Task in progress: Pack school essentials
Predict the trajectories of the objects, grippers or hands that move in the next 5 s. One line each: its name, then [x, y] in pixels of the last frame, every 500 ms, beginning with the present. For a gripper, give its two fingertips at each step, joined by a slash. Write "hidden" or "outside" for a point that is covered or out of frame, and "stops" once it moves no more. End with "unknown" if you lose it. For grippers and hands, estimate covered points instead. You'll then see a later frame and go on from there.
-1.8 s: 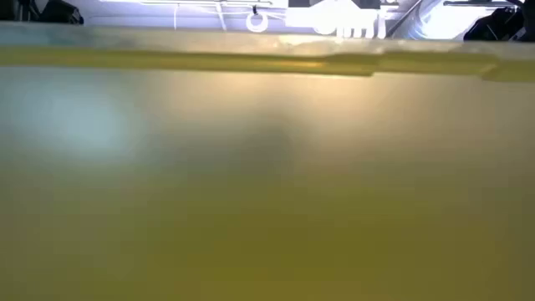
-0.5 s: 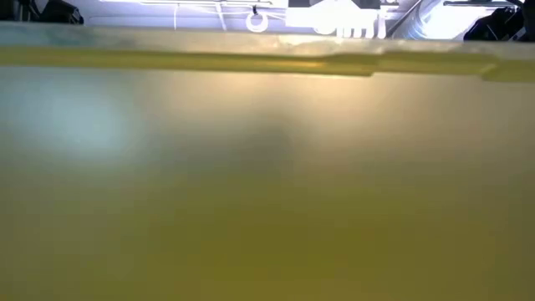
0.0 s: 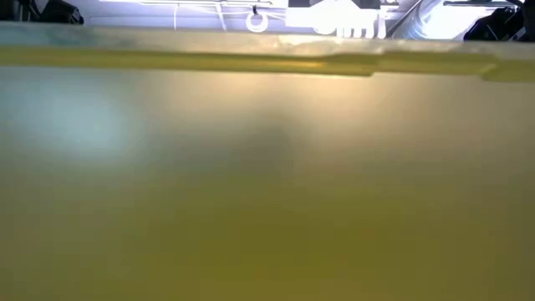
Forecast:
robot's right gripper: [418, 77]/[418, 77] [418, 77]/[418, 77] [418, 77]/[418, 77] [418, 77]/[418, 77] [418, 76]/[418, 76] [417, 56]/[417, 56] [417, 59]/[415, 62] [412, 92]/[407, 95] [417, 83]/[409, 84] [465, 141]/[447, 139] [490, 177]/[465, 175]

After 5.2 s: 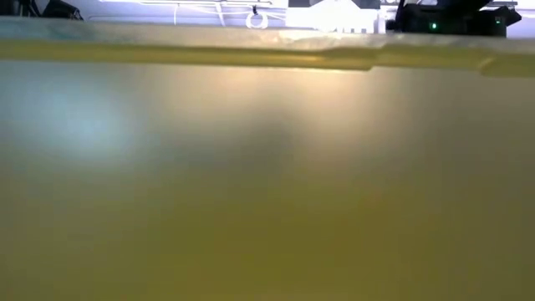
red pen: hidden hidden hidden hidden hidden [333, 18] [331, 23] [328, 30] [335, 134] [343, 237] [344, 241]
robot's right gripper: [498, 189]/[470, 185] [508, 213]/[479, 206] [498, 211]/[496, 210] [479, 202]/[477, 201] [434, 166]/[433, 166] [323, 44]/[323, 45] outside [304, 8]/[303, 13] [395, 96]/[392, 100] [415, 89]/[383, 128] [345, 19]/[335, 48]

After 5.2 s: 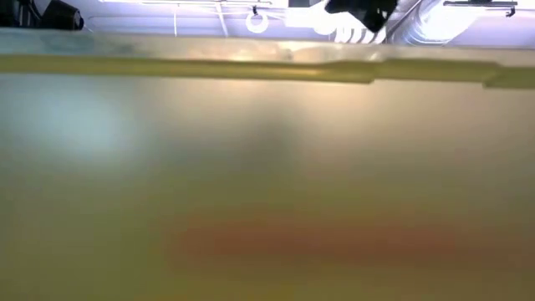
robot's left gripper: [140, 61]/[139, 57] [140, 60]/[139, 52] [137, 28]/[136, 17] [138, 36]/[136, 29] [149, 73]/[139, 73] [111, 123]/[95, 120] [101, 148]/[84, 147] [88, 168]/[68, 169] [107, 164]/[90, 168] [113, 167]/[97, 169] [106, 177]/[88, 180]
robot's right gripper: outside/[326, 4] outside [381, 11]/[377, 22] [380, 29]/[379, 37] stops

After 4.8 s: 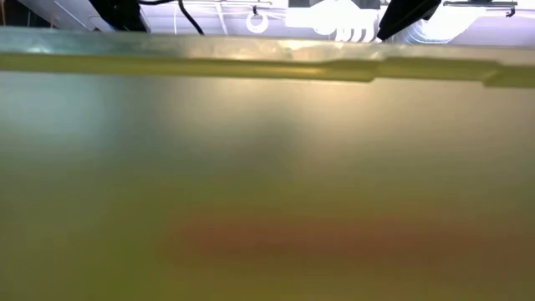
translucent yellow plastic case: [267, 171] [267, 171] [267, 171] [267, 171] [267, 170] [267, 170] [267, 170] [267, 170] [267, 170] [267, 188] [267, 194]
green-handled scissors: hidden hidden hidden hidden hidden [207, 18] [194, 16] [165, 14] [191, 22] [217, 220] [222, 272]
robot's left gripper: [111, 169]/[95, 172] [100, 186]/[83, 189] [89, 189]/[87, 189] [114, 160]/[113, 160] [147, 117]/[146, 117] [189, 59]/[188, 58] [202, 39]/[202, 38] [178, 32]/[177, 29] [141, 81]/[139, 78] [137, 103]/[127, 91] [136, 91]/[125, 84]
robot's right gripper: [381, 29]/[380, 38] [381, 29]/[380, 38] [382, 30]/[380, 38] [381, 29]/[380, 38] [381, 29]/[380, 38] [374, 30]/[376, 39] [366, 37]/[370, 45] stops

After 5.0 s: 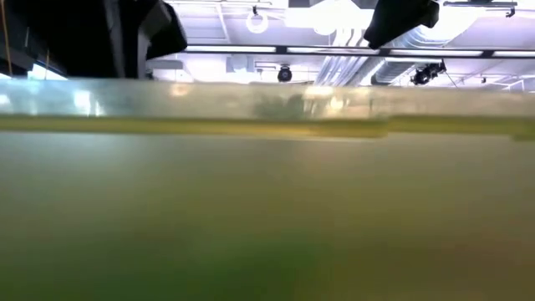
robot's left gripper: [136, 91]/[125, 84] [130, 86]/[129, 86] [120, 129]/[120, 129] [113, 143]/[113, 143] [125, 143]/[127, 143] [162, 139]/[163, 139] [159, 141]/[160, 141] [157, 141]/[157, 141] [153, 142]/[154, 142] stops
robot's right gripper: [365, 41]/[370, 48] [348, 50]/[352, 56] [320, 51]/[323, 57] [286, 68]/[291, 74] [267, 101]/[268, 102] [247, 117]/[248, 119] [245, 164]/[242, 163] [243, 189]/[240, 185] [245, 200]/[242, 197] [248, 201]/[247, 200] [254, 194]/[254, 194]

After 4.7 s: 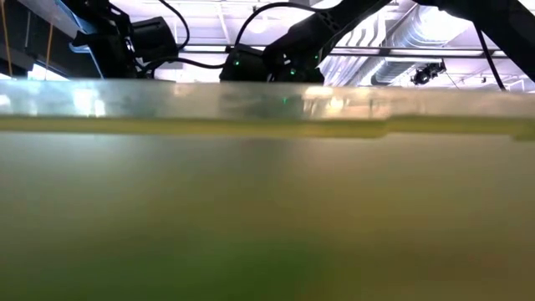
orange pencil with pink eraser: hidden hidden hidden [287, 66] [320, 36] [345, 47] [332, 86] [334, 78] hidden hidden hidden
robot's left gripper: [153, 142]/[153, 143] [152, 143]/[153, 143] [152, 143]/[152, 143] [151, 143]/[152, 143] [151, 143]/[152, 144] [152, 144]/[152, 144] [152, 144]/[152, 144] [152, 144]/[152, 144] [151, 143]/[152, 143] [150, 143]/[152, 144] [138, 154]/[143, 155]
robot's right gripper: [249, 201]/[248, 201] [258, 182]/[257, 182] [240, 104]/[240, 105] [203, 43]/[204, 46] [193, 6]/[195, 10] [188, 36]/[191, 40] [190, 58]/[194, 62] [190, 56]/[197, 65] [186, 48]/[209, 78] [242, 36]/[254, 50] [275, 34]/[285, 42]

